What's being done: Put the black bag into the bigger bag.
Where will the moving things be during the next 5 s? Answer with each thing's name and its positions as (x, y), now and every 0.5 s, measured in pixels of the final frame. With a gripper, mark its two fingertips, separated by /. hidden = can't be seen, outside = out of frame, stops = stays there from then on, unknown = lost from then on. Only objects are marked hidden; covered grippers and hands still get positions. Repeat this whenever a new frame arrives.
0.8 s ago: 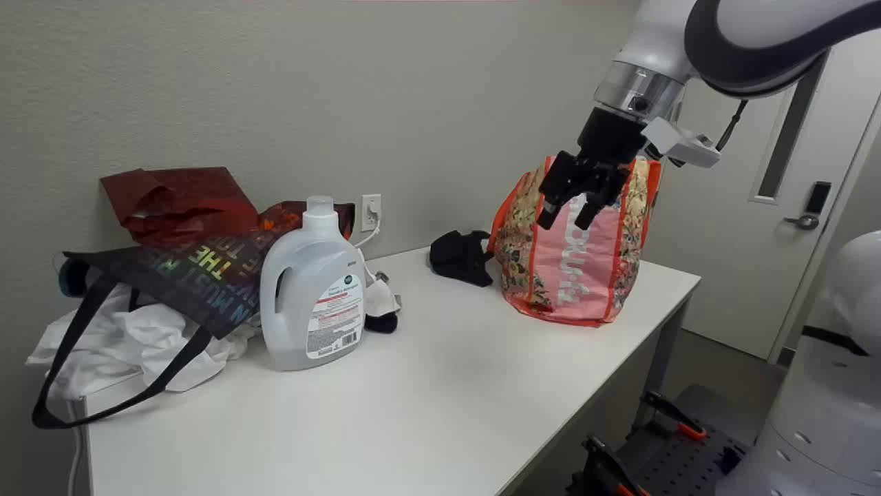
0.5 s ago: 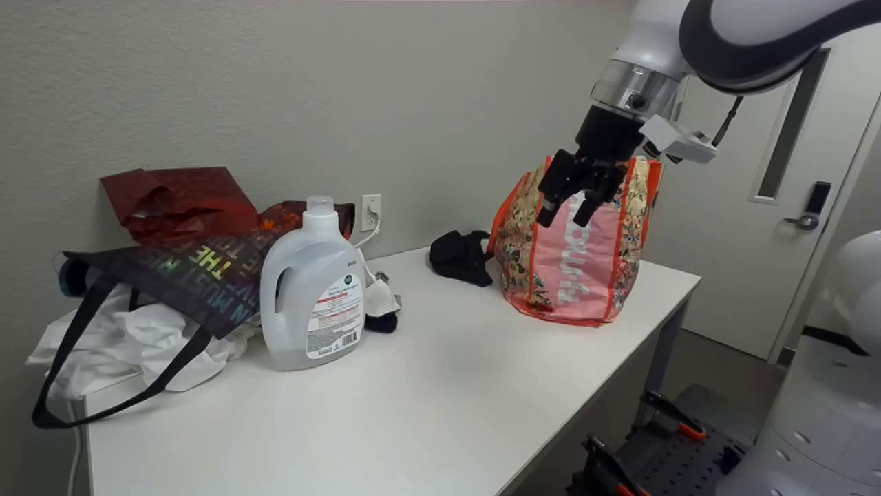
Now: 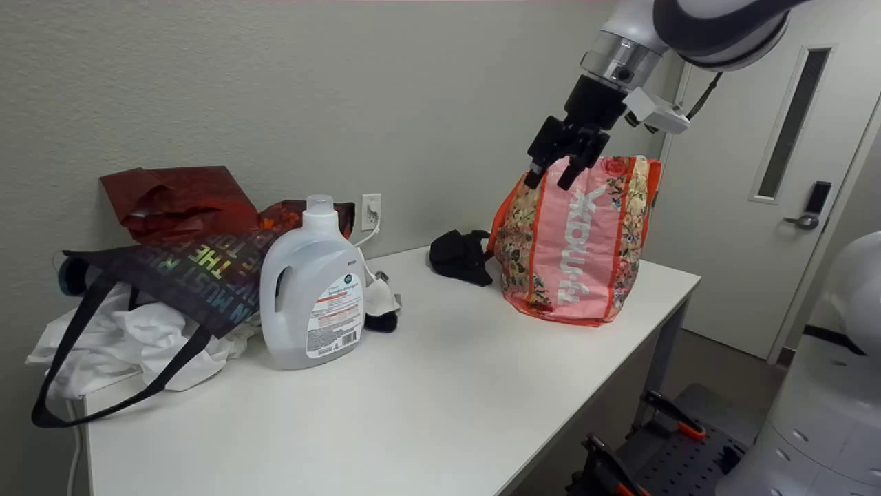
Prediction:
small black bag with strap: (461, 258) (461, 258) (461, 258) (461, 258) (461, 258) (461, 258) (461, 258) (459, 257) (456, 255) (452, 254) (446, 245)
gripper: (559, 188)/(530, 187) (506, 164)/(476, 164) (477, 184)/(448, 191) (472, 207)/(443, 214) (478, 228)/(450, 235) (480, 232)/(452, 239) (486, 244)/(459, 251) (480, 253)/(454, 259) (469, 262)/(451, 266) (457, 261)/(453, 262) (444, 246)/(442, 246)

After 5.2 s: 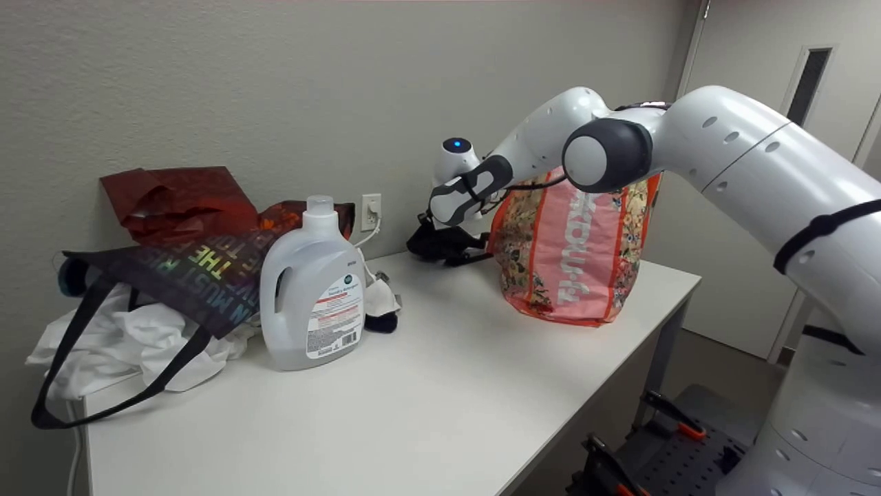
small black bag with strap: (443, 241) (435, 221) (441, 174) (461, 137) (518, 122) (556, 145) (562, 185) stops
gripper: (438, 233)/(435, 233) (433, 183)/(431, 184) (442, 133)/(440, 134) (464, 82)/(461, 82) (525, 62)/(522, 63) (584, 90)/(581, 90) (612, 123)/(610, 123) (607, 142)/(590, 145) (581, 129)/(546, 134) (557, 108)/(521, 113) (553, 86)/(515, 93)

